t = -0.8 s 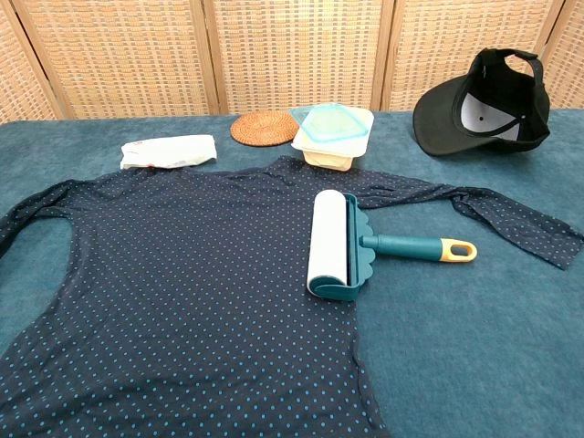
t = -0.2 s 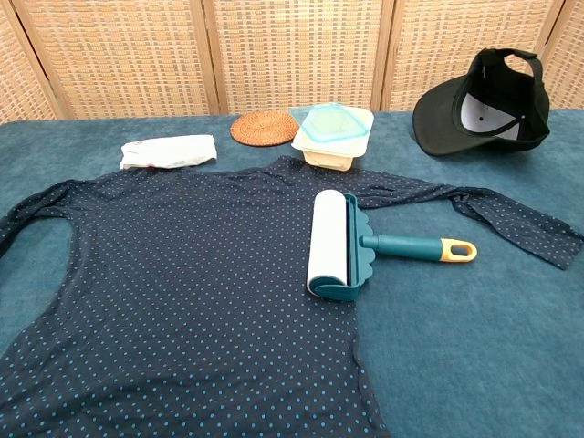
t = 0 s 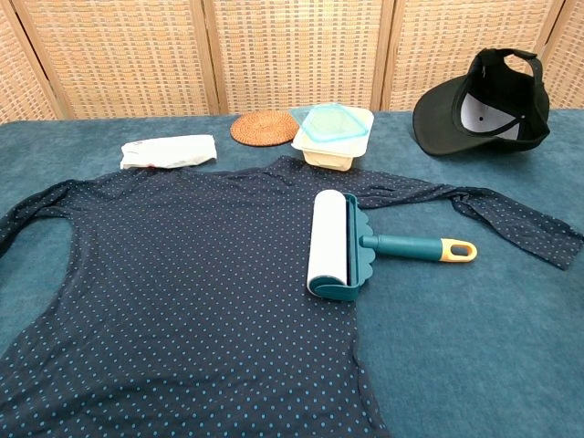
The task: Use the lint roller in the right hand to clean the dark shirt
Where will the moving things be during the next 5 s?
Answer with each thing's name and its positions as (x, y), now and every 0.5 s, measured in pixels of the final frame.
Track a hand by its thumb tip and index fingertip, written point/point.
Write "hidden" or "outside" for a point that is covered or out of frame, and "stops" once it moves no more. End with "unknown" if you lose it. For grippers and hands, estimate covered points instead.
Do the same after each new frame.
teal lint roller: (363, 246) (363, 246) (363, 246) (363, 246) (361, 246) (336, 225) (281, 240) (256, 255) (311, 238) (342, 225) (259, 261)
right robot hand: outside (468, 226)/(430, 166) (424, 246)/(407, 213) (418, 262)/(401, 229) (413, 261)/(398, 233) (393, 223)/(374, 197) (334, 221)/(310, 196) (304, 228)/(276, 205) (357, 213)/(329, 193) (389, 202)/(360, 183) (303, 242)/(274, 224)

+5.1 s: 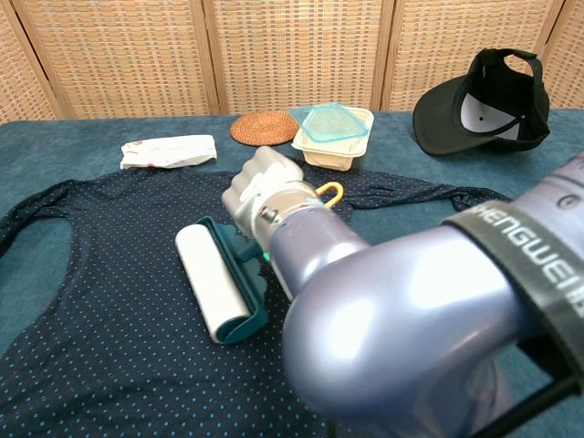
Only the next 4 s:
teal lint roller: (242, 268) (266, 256) (349, 221) (276, 259) (235, 289) (329, 243) (337, 246) (342, 247) (342, 247)
right robot hand: (285, 250)/(255, 233) (308, 235)/(279, 218) (388, 196)/(360, 180) (319, 241)/(289, 225) (276, 268)/(246, 255) (372, 221)/(344, 207) (417, 195)/(365, 132) (444, 179)/(377, 87) outside

